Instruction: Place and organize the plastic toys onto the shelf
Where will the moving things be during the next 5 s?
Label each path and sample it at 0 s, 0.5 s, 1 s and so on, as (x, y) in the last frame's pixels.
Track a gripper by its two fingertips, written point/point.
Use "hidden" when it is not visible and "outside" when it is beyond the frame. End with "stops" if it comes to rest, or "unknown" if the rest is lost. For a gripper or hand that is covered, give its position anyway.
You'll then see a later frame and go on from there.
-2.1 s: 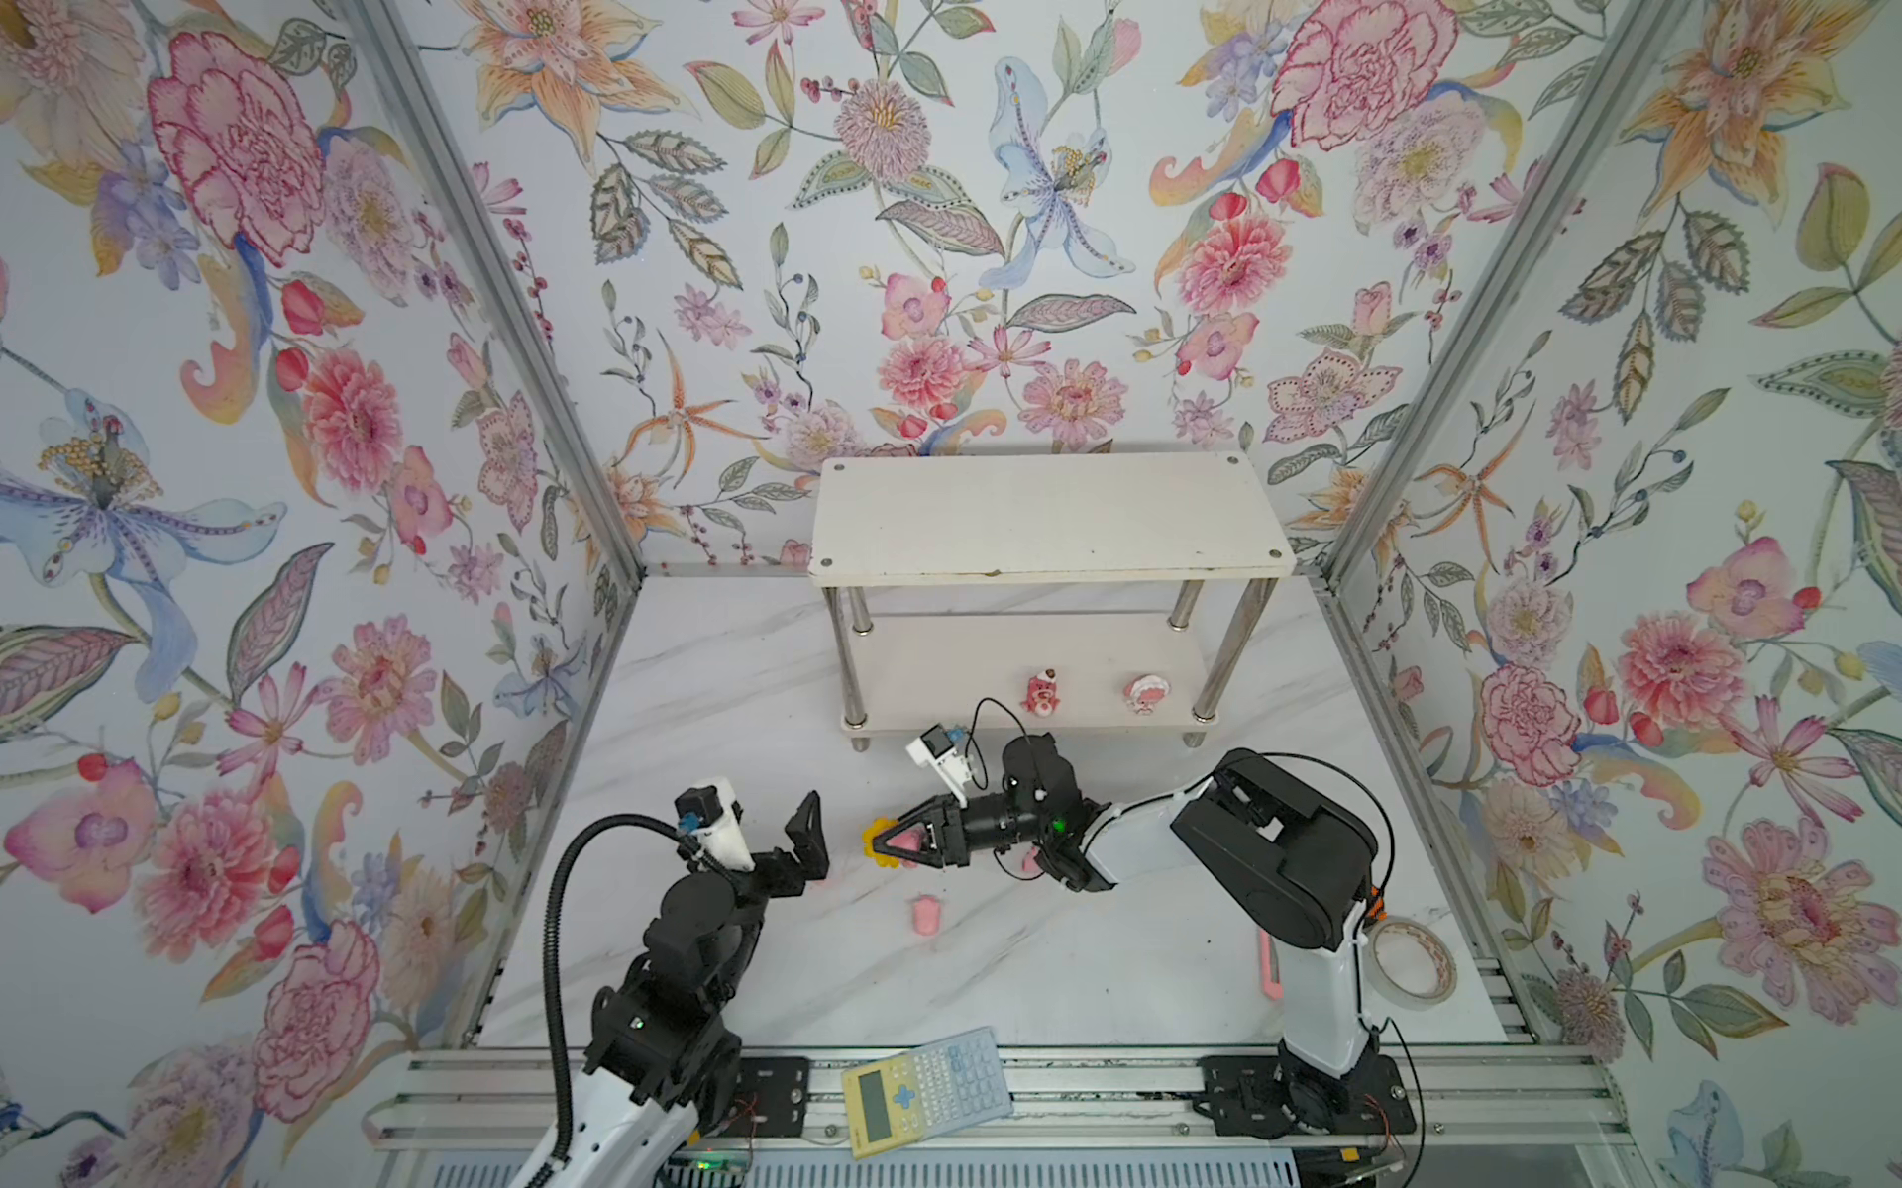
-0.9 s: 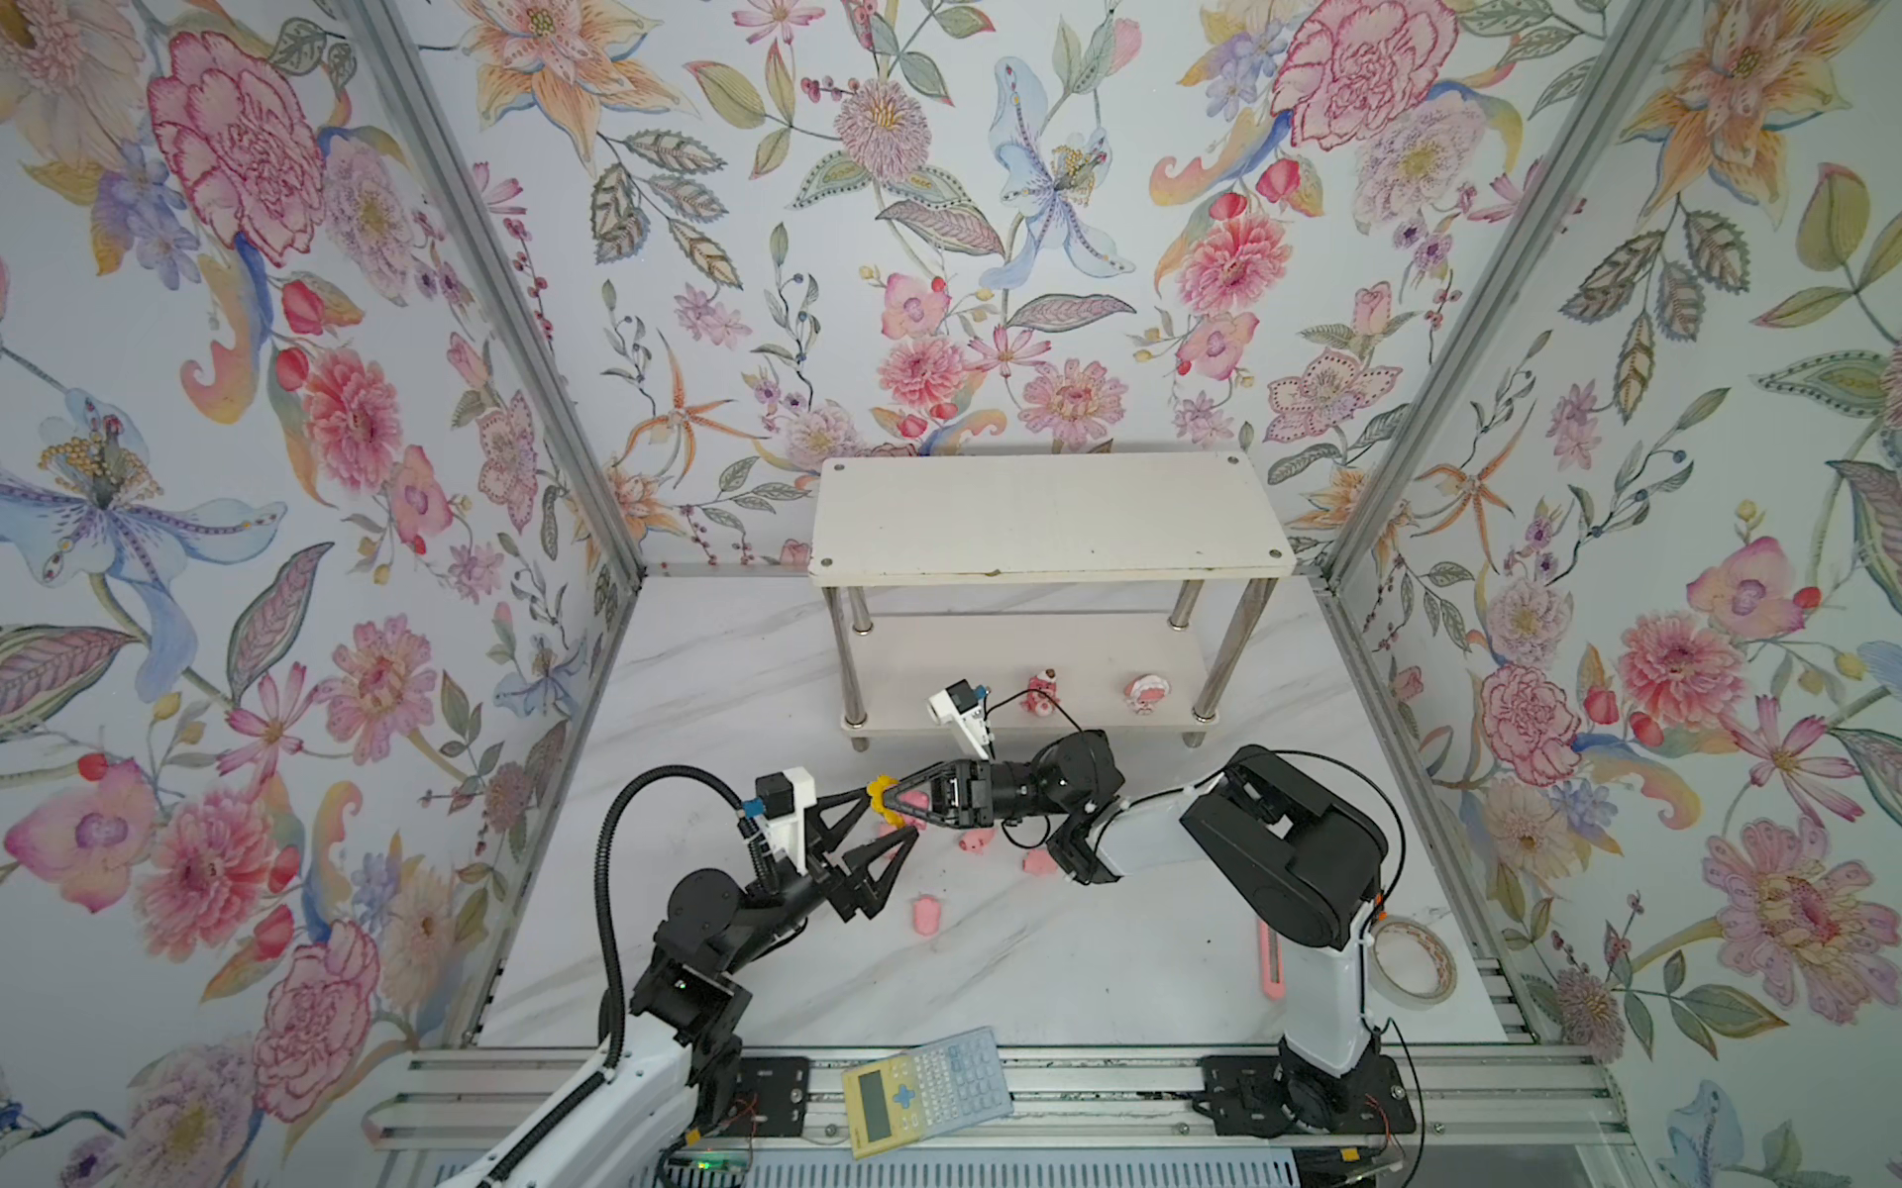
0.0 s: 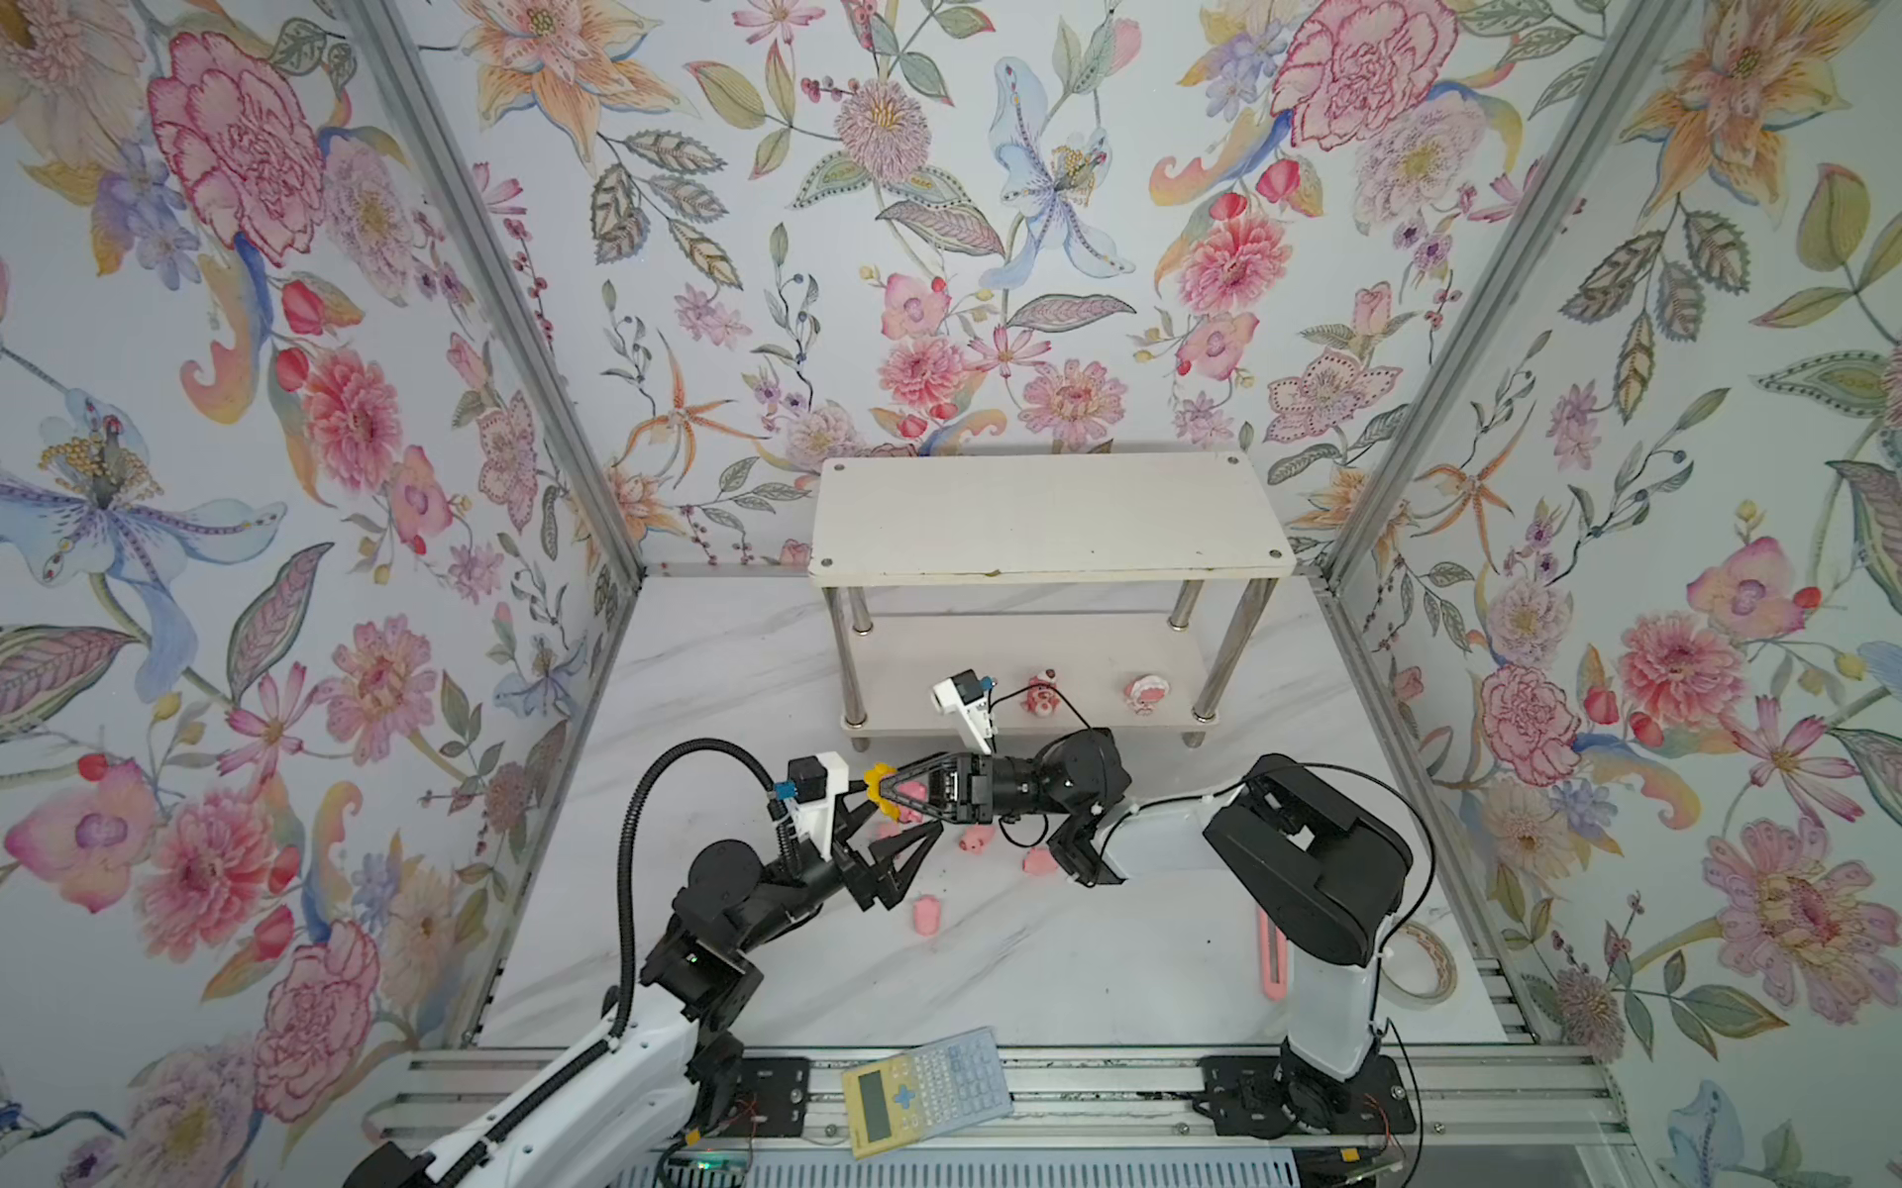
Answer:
pink toy figure with yellow flower petals: (895, 790) (890, 788) (889, 792) (889, 798) (874, 797) (859, 791) (892, 805) (951, 835) hidden hidden hidden
robot's left gripper: (897, 780)/(938, 822) (864, 757)/(928, 804) (862, 741)/(932, 794) (881, 755)/(928, 794) (873, 750)/(916, 780) (832, 741)/(879, 761) (894, 770)/(934, 802) (953, 795)/(985, 837) (944, 796)/(981, 845) (928, 782)/(976, 834) (731, 765)/(780, 755)
robot's right gripper: (887, 804)/(880, 799) (878, 799)/(873, 794) (877, 800)/(870, 799) (873, 805)/(866, 804) (887, 810)/(875, 810) (932, 811)/(942, 811) (936, 802)/(958, 770) (922, 850)/(936, 813) (935, 832)/(936, 827) (939, 821)/(939, 821) (926, 894)/(926, 893)

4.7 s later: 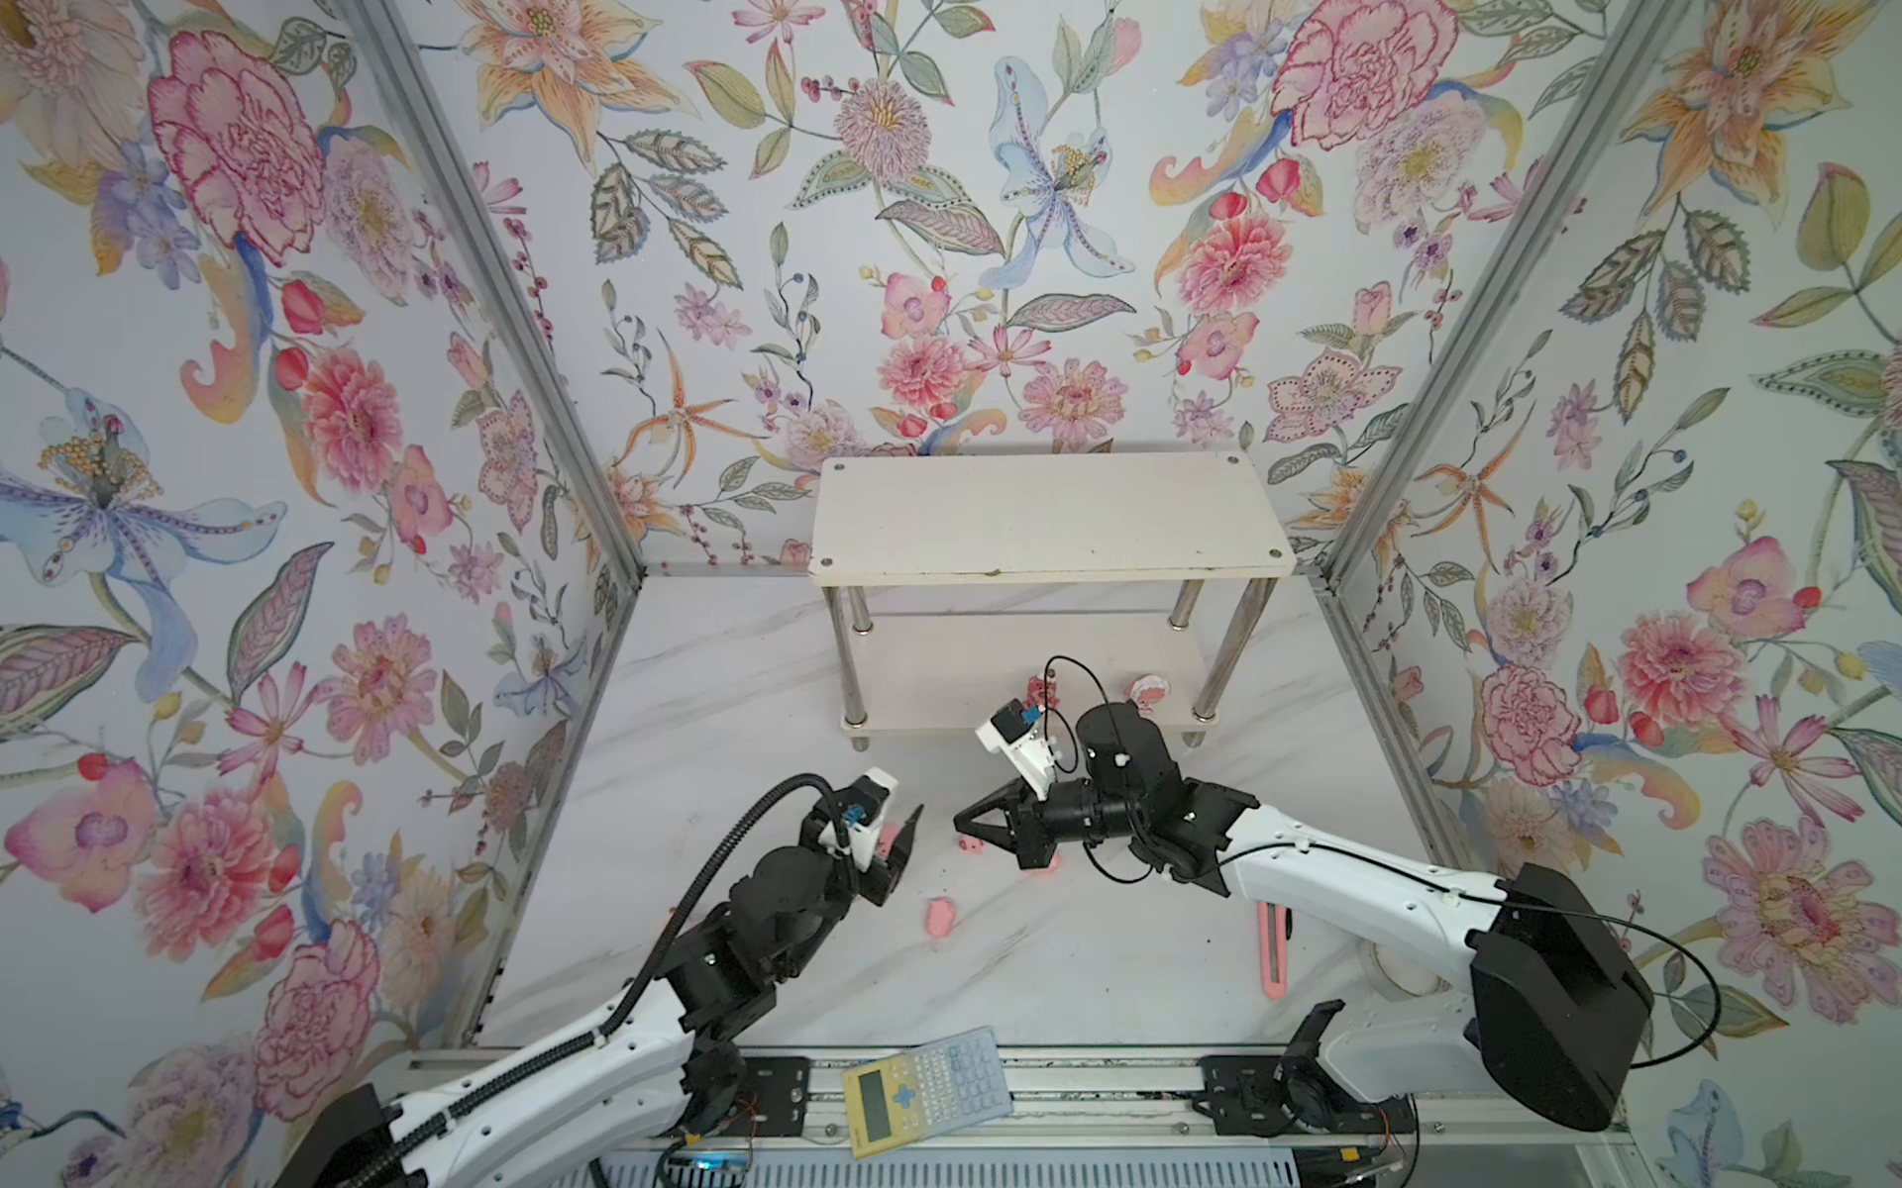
pink toy figure with yellow flower petals: hidden hidden (746, 924) (771, 933) (818, 950) (853, 962) (862, 965) (883, 970) (865, 960) (855, 939) (850, 937)
robot's left gripper: (876, 779)/(921, 807) (681, 784)/(732, 762) (592, 778)/(656, 729) (605, 767)/(671, 721) (624, 760)/(690, 718) (679, 763)/(737, 735) (734, 761)/(780, 748) (788, 764)/(828, 761) (803, 768)/(847, 769) (805, 768)/(850, 773) (806, 780)/(854, 787)
robot's right gripper: (956, 825)/(956, 825) (872, 938)/(879, 919) (763, 937)/(777, 881) (729, 937)/(740, 885) (762, 938)/(767, 908) (838, 974)/(840, 941) (849, 983)/(855, 931) (884, 1014)/(884, 1014) (889, 960)/(889, 960) (875, 926)/(875, 926) (871, 958)/(871, 958)

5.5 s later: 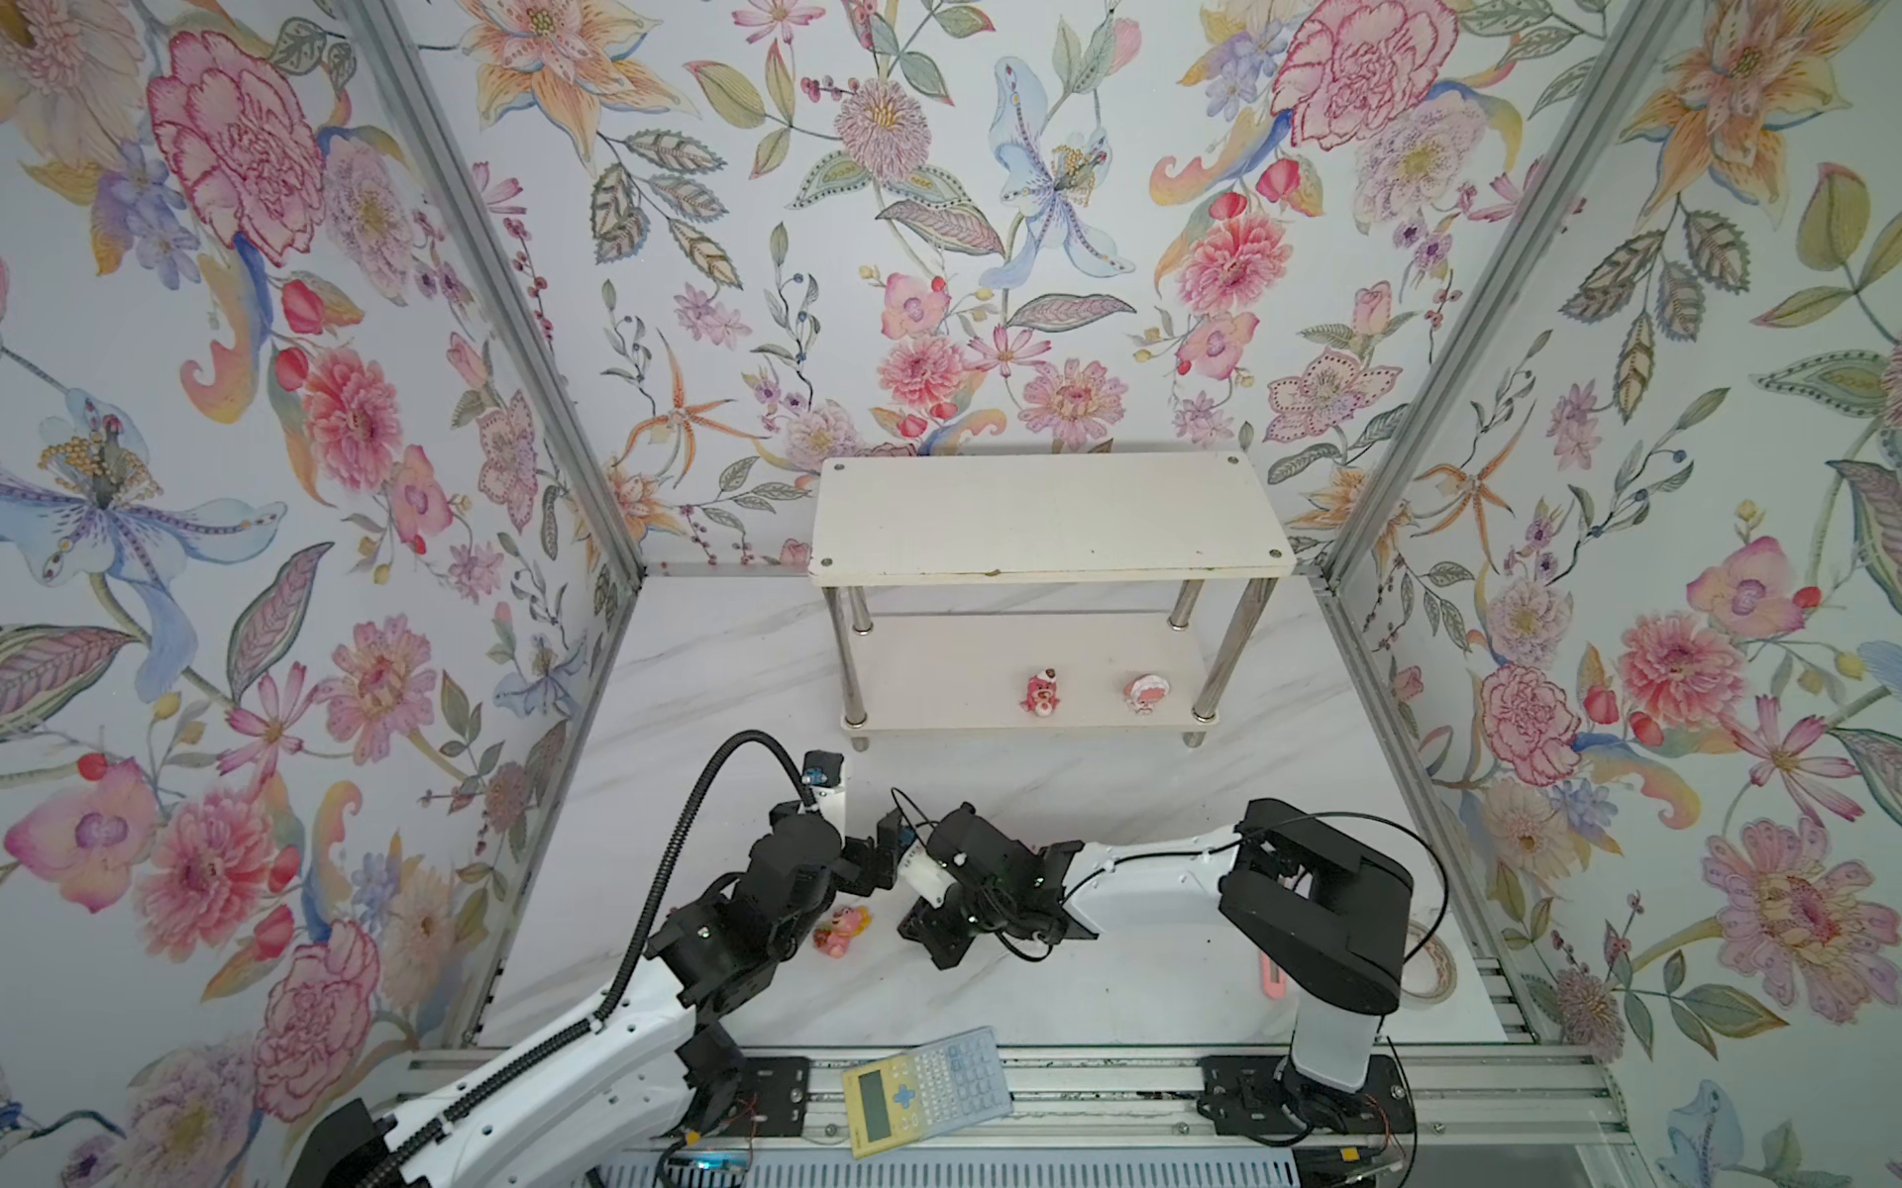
pink toy figure with yellow flower petals: (841, 930) hidden (853, 924) hidden (893, 843) (917, 831) (921, 831) (925, 824) (926, 773) (930, 734) (933, 719)
robot's left gripper: (829, 802)/(899, 816) (823, 897)/(889, 906) (818, 927)/(885, 936) (845, 919)/(881, 924) (879, 828)/(913, 844) (910, 810)/(942, 835) (914, 811)/(945, 837) (891, 790)/(960, 844) (836, 778)/(919, 823) (818, 792)/(901, 828) (825, 797)/(906, 833)
robot's right gripper: (901, 925)/(901, 925) (959, 842)/(959, 842) (1008, 829)/(1008, 829) (1009, 830)/(1010, 830) (968, 820)/(980, 807) (914, 840)/(942, 809) (893, 840)/(915, 816) (900, 833)/(912, 819) (911, 773)/(920, 756) (914, 722)/(917, 701) (927, 717)/(927, 697)

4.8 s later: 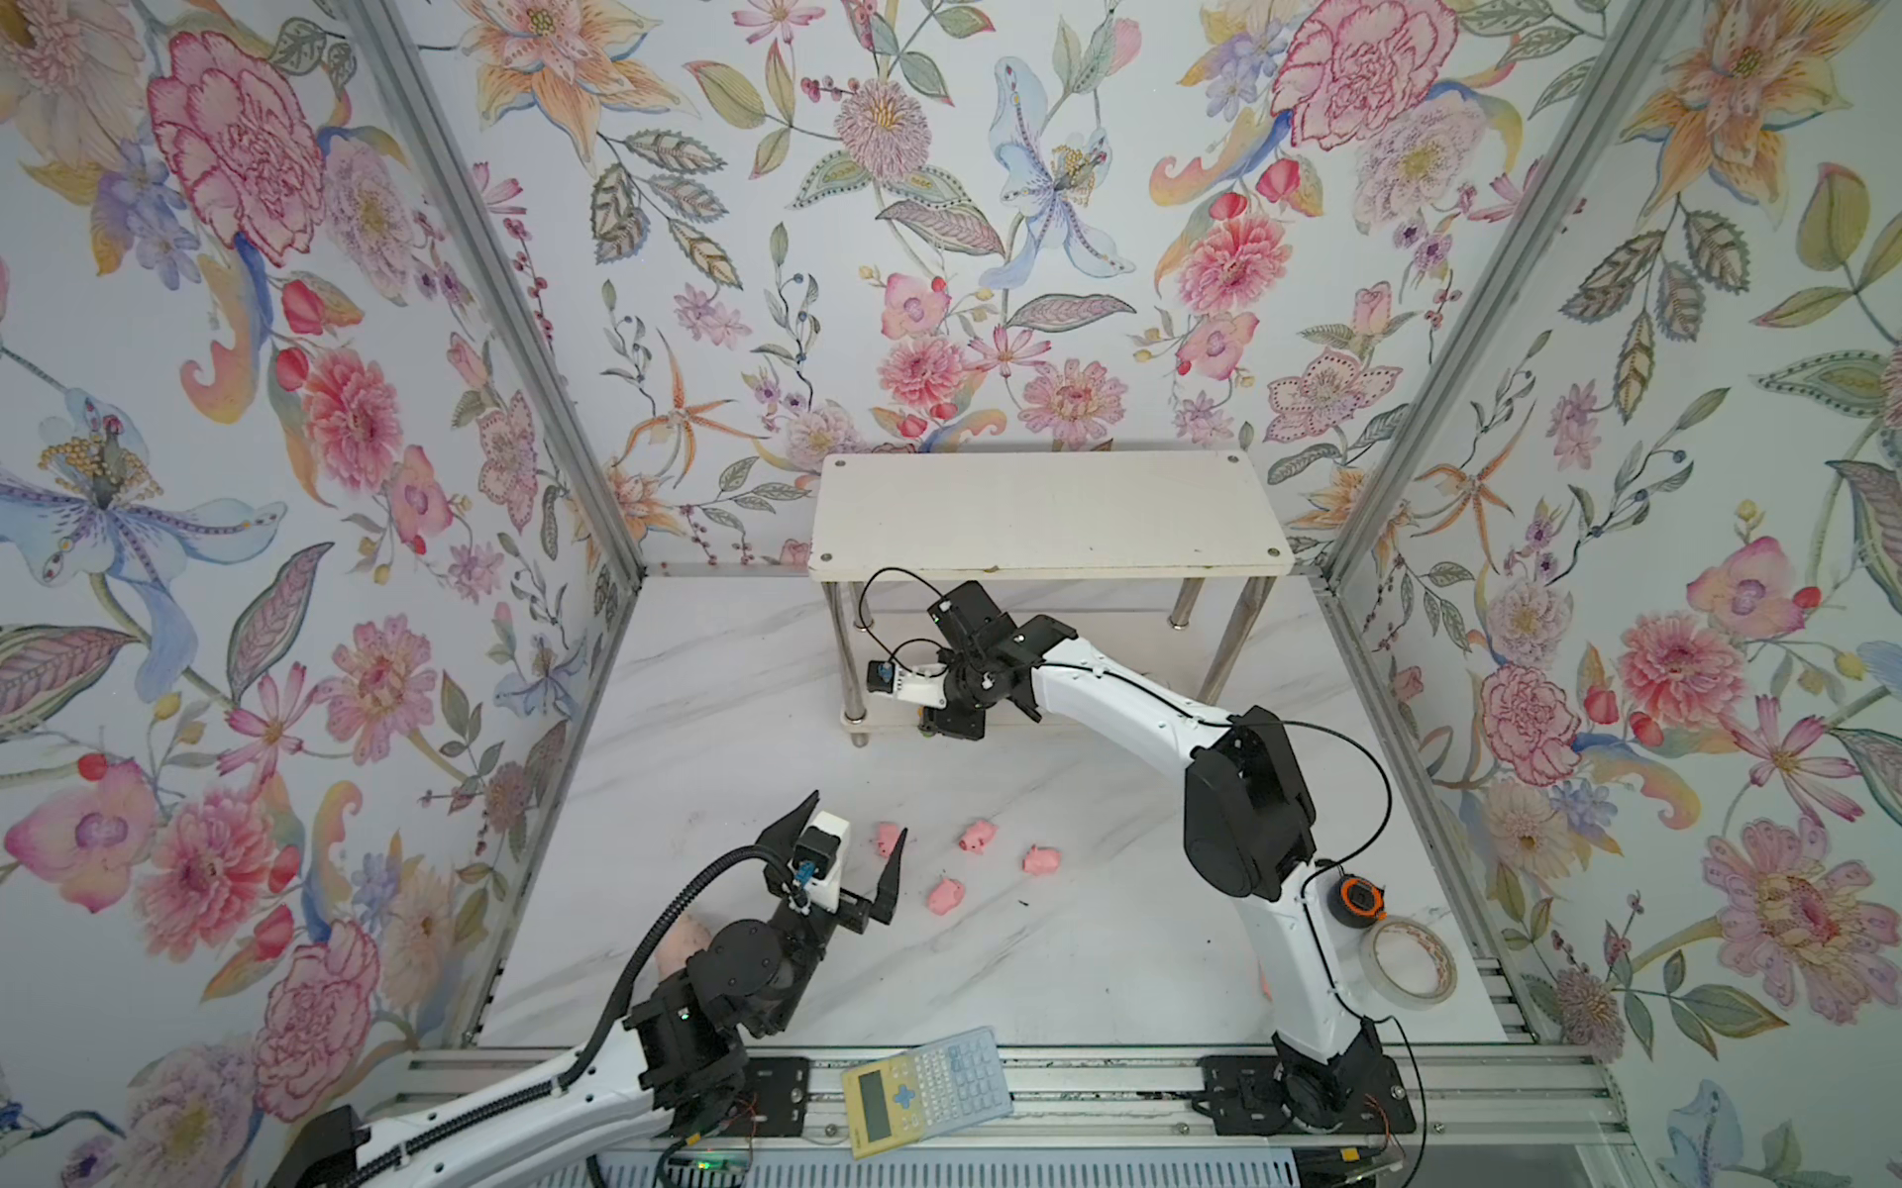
robot's left gripper: (824, 796)/(905, 832) (829, 797)/(910, 833) (832, 795)/(913, 830) (834, 795)/(913, 831) (835, 794)/(915, 829) (838, 794)/(916, 830) (829, 788)/(910, 822) (833, 794)/(912, 830) (838, 796)/(916, 834) (841, 801)/(902, 826) (873, 785)/(875, 786)
robot's right gripper: (924, 718)/(925, 698) (930, 716)/(931, 696) (938, 705)/(938, 685) (933, 711)/(933, 679) (934, 712)/(935, 665) (931, 721)/(934, 655) (921, 736)/(925, 670) (909, 747)/(915, 677) (920, 760)/(930, 689) (938, 785)/(957, 724) (999, 795)/(999, 795)

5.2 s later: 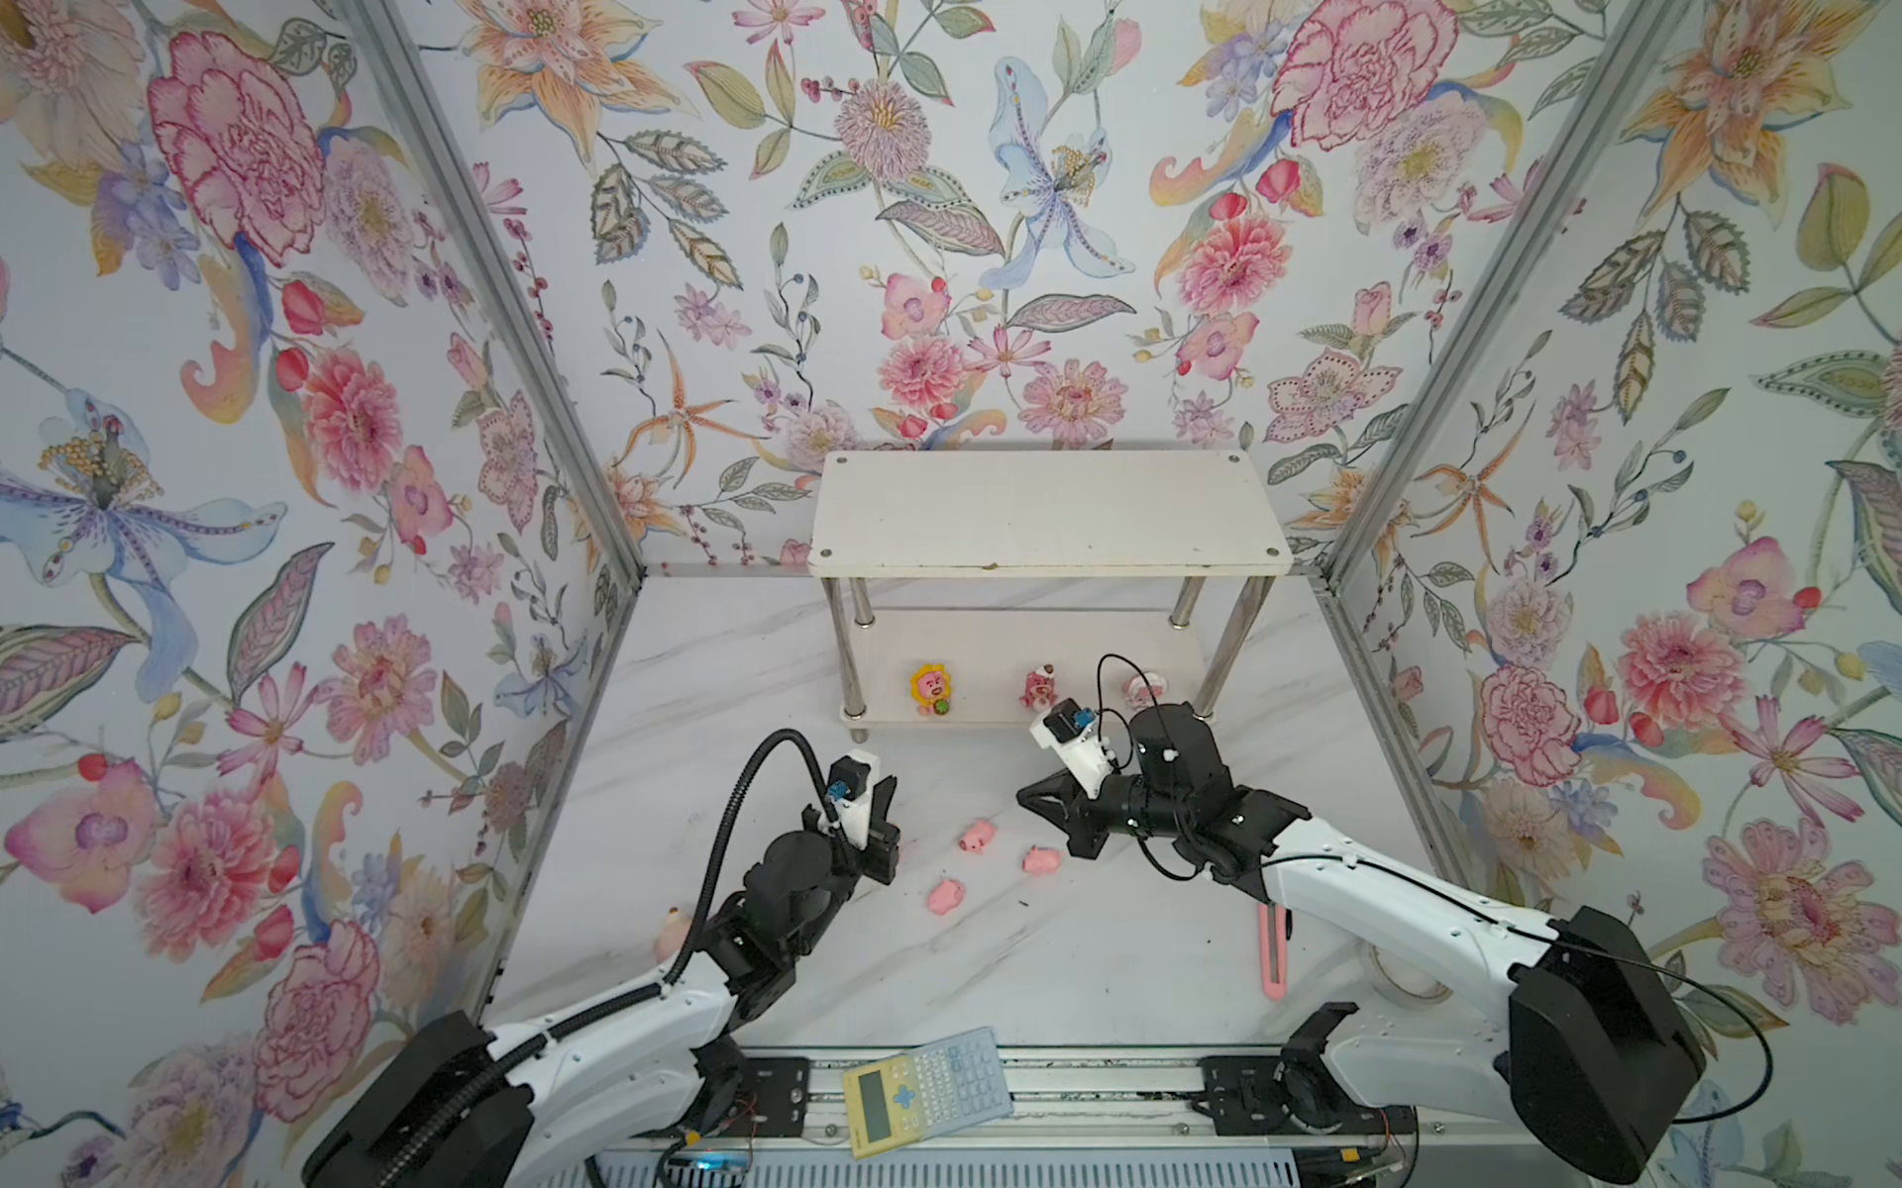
robot's left gripper: (894, 780)/(895, 781) (933, 743)/(934, 743) (945, 734)/(946, 734) (930, 723)/(931, 723) (924, 709)/(925, 709) (923, 688)/(924, 688) (919, 696)/(920, 696) (912, 672)/(962, 684) (907, 634)/(973, 649) (902, 650)/(962, 661) (921, 672)/(948, 675)
robot's right gripper: (1019, 796)/(1019, 796) (1056, 777)/(1056, 777) stops

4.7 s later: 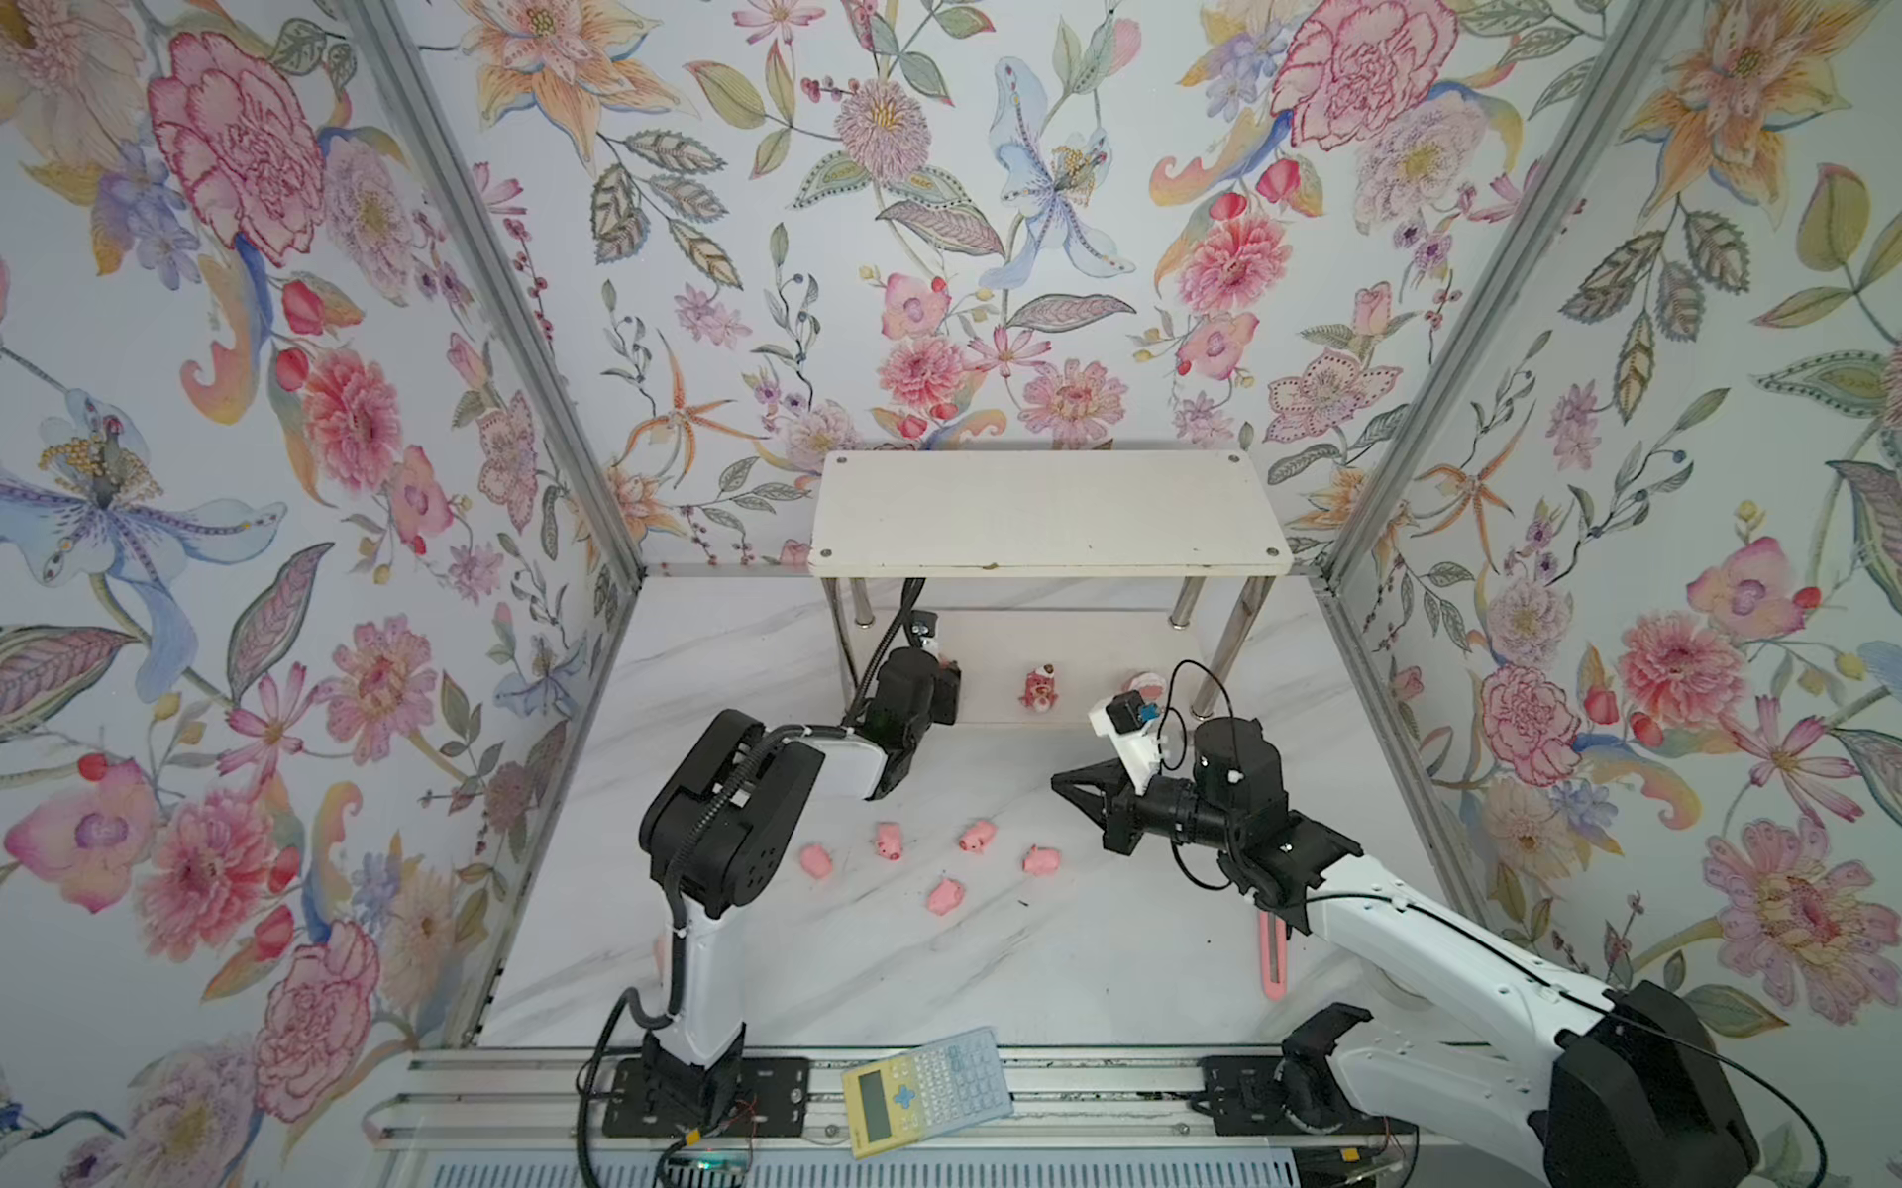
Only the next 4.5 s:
pink toy figure with yellow flower petals: hidden (924, 704) (946, 745) (949, 792) (939, 813) (930, 829) (933, 823) (941, 820) stops
robot's left gripper: (919, 661)/(954, 666) (914, 689)/(942, 693) (951, 732)/(980, 748) (965, 768)/(993, 794) (945, 792)/(972, 821) (934, 792)/(966, 824) (939, 783)/(971, 815) (949, 787)/(978, 821) (959, 791)/(987, 828) (932, 762)/(996, 834)
robot's right gripper: (1054, 781)/(1054, 781) (1050, 786)/(1050, 786) (1031, 793)/(1043, 771) (966, 820)/(985, 779) (927, 822)/(938, 801) (914, 825)/(920, 813) (919, 818)/(924, 807) (918, 827)/(925, 815) (912, 851)/(915, 838) (921, 844)/(922, 838)

